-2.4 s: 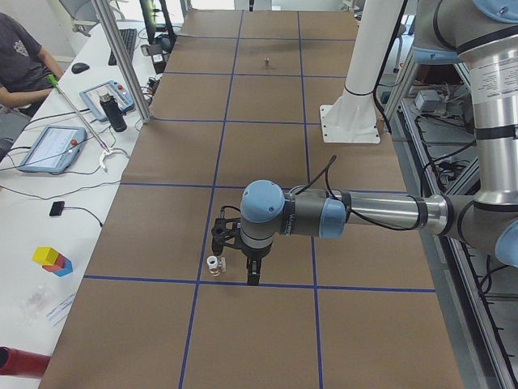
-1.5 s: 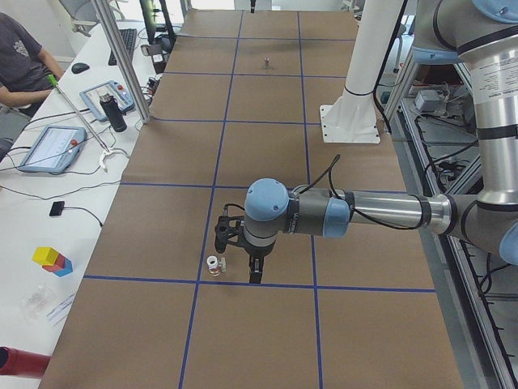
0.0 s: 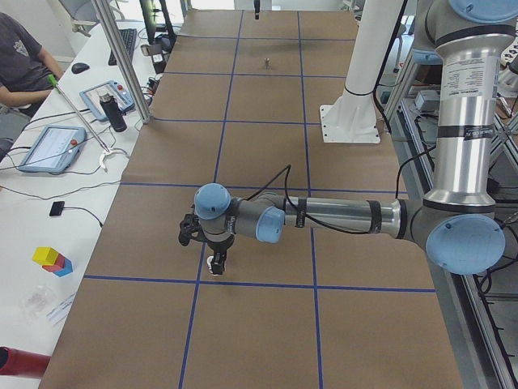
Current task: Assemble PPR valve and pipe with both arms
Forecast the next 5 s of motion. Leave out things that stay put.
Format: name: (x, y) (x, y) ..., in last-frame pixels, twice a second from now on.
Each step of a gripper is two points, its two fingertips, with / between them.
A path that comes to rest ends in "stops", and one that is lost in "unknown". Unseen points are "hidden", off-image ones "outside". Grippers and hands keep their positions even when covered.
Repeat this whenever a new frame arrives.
white and brass PPR valve: (215, 265) (215, 265) (215, 265) (215, 265) (215, 265) (215, 265) (216, 264) (216, 263) (213, 256) (206, 226) (218, 185)
robot's left gripper: (223, 269)/(229, 242) (215, 264)/(221, 240) (215, 270)/(221, 246) (210, 275)/(216, 251) (210, 272)/(215, 253) (212, 269)/(215, 258) (213, 268)/(216, 255) (214, 264)/(216, 253) (211, 261)/(213, 251) (203, 226)/(205, 217) (216, 156)/(217, 148)

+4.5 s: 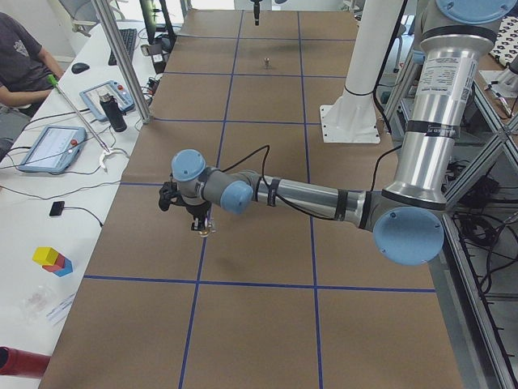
white and brass PPR valve: (206, 227) (217, 186) (229, 145) (238, 113) (240, 114) stops
robot's left gripper: (203, 228)/(205, 219) (216, 158)/(216, 151) (235, 115)/(234, 109) (240, 110)/(239, 105) (242, 110)/(242, 105) (243, 110)/(242, 106) (243, 111)/(242, 104) (242, 109)/(240, 101) (240, 117)/(240, 107) (244, 120)/(244, 109) (244, 121)/(244, 111)
robot's right gripper: (257, 26)/(258, 21) (257, 26)/(257, 21) (257, 26)/(257, 21) (257, 26)/(257, 21) (257, 26)/(257, 21) (257, 26)/(257, 21) (257, 26)/(257, 21) (258, 30)/(258, 24) (259, 46)/(260, 40) (267, 60)/(268, 53) (269, 63)/(270, 56)

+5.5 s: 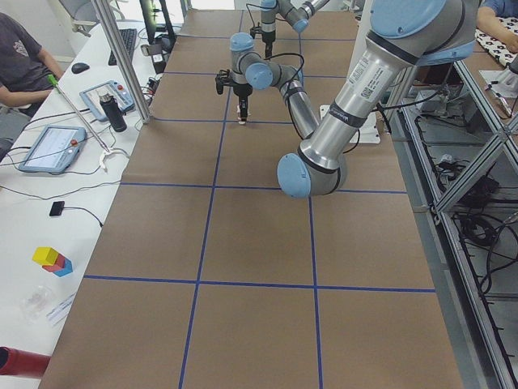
robot's left gripper: (244, 121)/(244, 111) (244, 122)/(244, 111) (244, 123)/(244, 112) (244, 123)/(244, 112) (244, 125)/(244, 114) (239, 143)/(241, 132) (230, 172)/(234, 160) (229, 182)/(235, 167) stops
robot's right gripper: (269, 65)/(270, 57) (269, 65)/(270, 59) (269, 63)/(269, 60) (267, 61)/(268, 59) (260, 62)/(261, 59) (249, 70)/(250, 67) (242, 91)/(245, 89) (242, 100)/(244, 97) stops

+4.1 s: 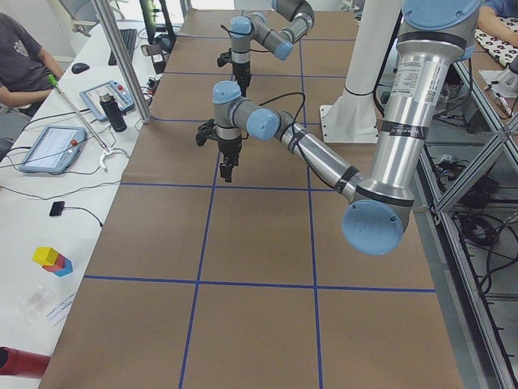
robot's left gripper: (229, 182)/(235, 167) (229, 182)/(235, 167) (229, 182)/(235, 166) (229, 181)/(236, 166) (229, 180)/(236, 165) (229, 180)/(236, 165) (229, 180)/(236, 165) (229, 180)/(236, 164) (229, 179)/(236, 164) (232, 178)/(238, 162) (230, 193)/(239, 172)
robot's right gripper: (240, 101)/(243, 98) (241, 101)/(244, 99) (242, 102)/(245, 99) (242, 103)/(244, 100) (241, 103)/(244, 101) (241, 104)/(244, 101) (240, 105)/(245, 100) (238, 106)/(246, 97) (238, 103)/(247, 94) (247, 76)/(253, 68) (249, 47)/(251, 39)

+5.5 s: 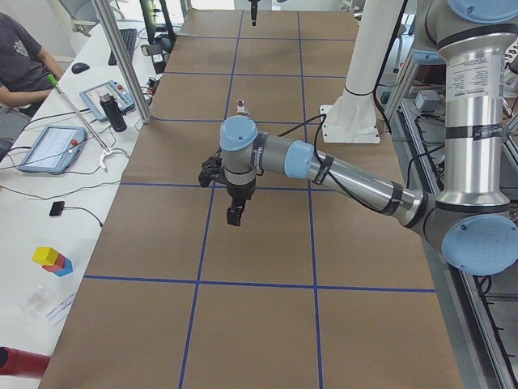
robot's left gripper: (237, 225)/(247, 201) (243, 245)/(251, 219) (246, 259)/(253, 231) (248, 265)/(254, 237) (247, 270)/(253, 241) (245, 268)/(252, 240) (244, 261)/(250, 233) (248, 274)/(252, 244) (250, 279)/(254, 248) (248, 276)/(252, 246) (243, 279)/(248, 249)
robot's right gripper: (255, 26)/(255, 19) (258, 20)/(258, 13) (258, 13)/(258, 8) (255, 11)/(256, 6) (255, 13)/(256, 7) (257, 11)/(257, 5) (256, 10)/(257, 4) (258, 8)/(259, 2) stops

